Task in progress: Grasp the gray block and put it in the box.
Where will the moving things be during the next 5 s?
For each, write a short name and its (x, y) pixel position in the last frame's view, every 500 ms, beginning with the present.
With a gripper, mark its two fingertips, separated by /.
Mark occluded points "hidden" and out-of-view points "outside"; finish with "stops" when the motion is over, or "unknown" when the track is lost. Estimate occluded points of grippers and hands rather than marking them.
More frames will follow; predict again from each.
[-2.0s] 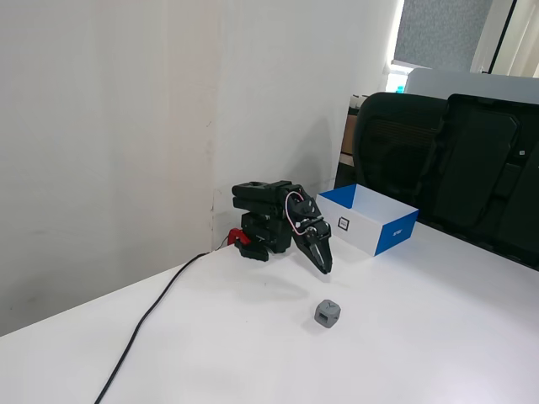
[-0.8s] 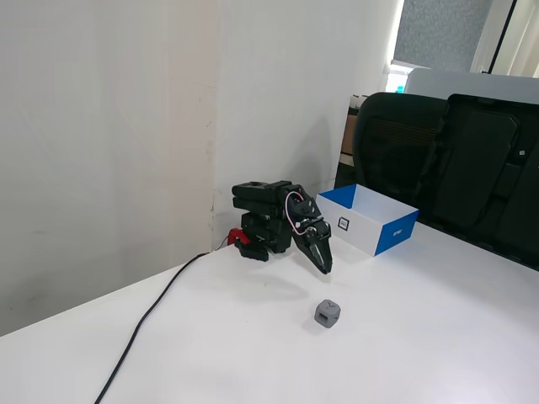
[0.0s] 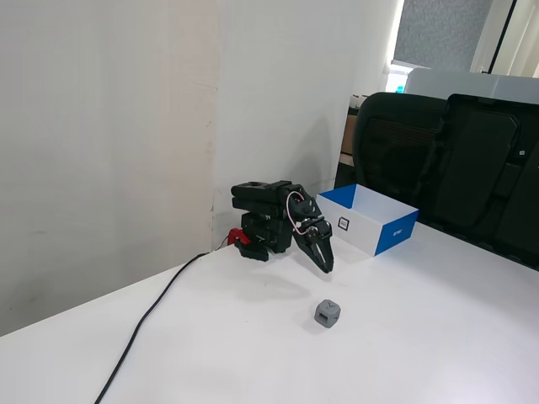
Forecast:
gray block: (328, 314) (328, 314) (328, 314) (328, 314) (328, 314) (328, 314) (328, 314) (327, 314) (326, 314) (327, 310) (347, 293)
black robot gripper: (327, 273)/(331, 271) (324, 274)/(328, 273) (313, 273)/(318, 272) (307, 275)/(312, 275) (311, 290)/(322, 293) (313, 295)/(333, 302) (314, 301)/(338, 310) (316, 304)/(343, 314) (316, 307)/(341, 317) (319, 306)/(338, 315) (337, 290)/(358, 297)

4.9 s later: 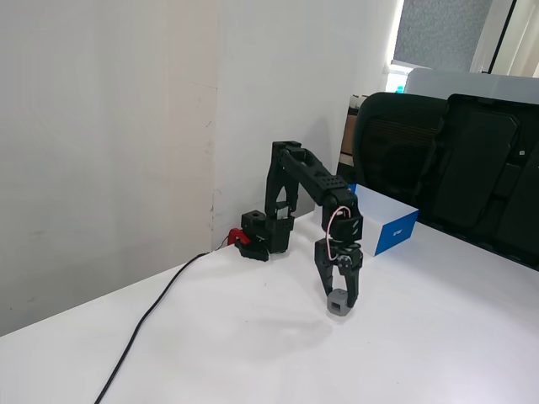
gray block: (339, 302) (372, 254) (384, 206) (374, 197) hidden hidden hidden hidden hidden hidden hidden
black robot gripper: (330, 299)/(350, 307) (362, 253)/(384, 255) (376, 209)/(395, 204) (367, 199)/(380, 194) (361, 194)/(374, 188) (371, 193)/(379, 189) (366, 208)/(372, 206) (348, 233)/(353, 231) (330, 257)/(335, 255) (324, 267)/(329, 265) (320, 272)/(326, 271)

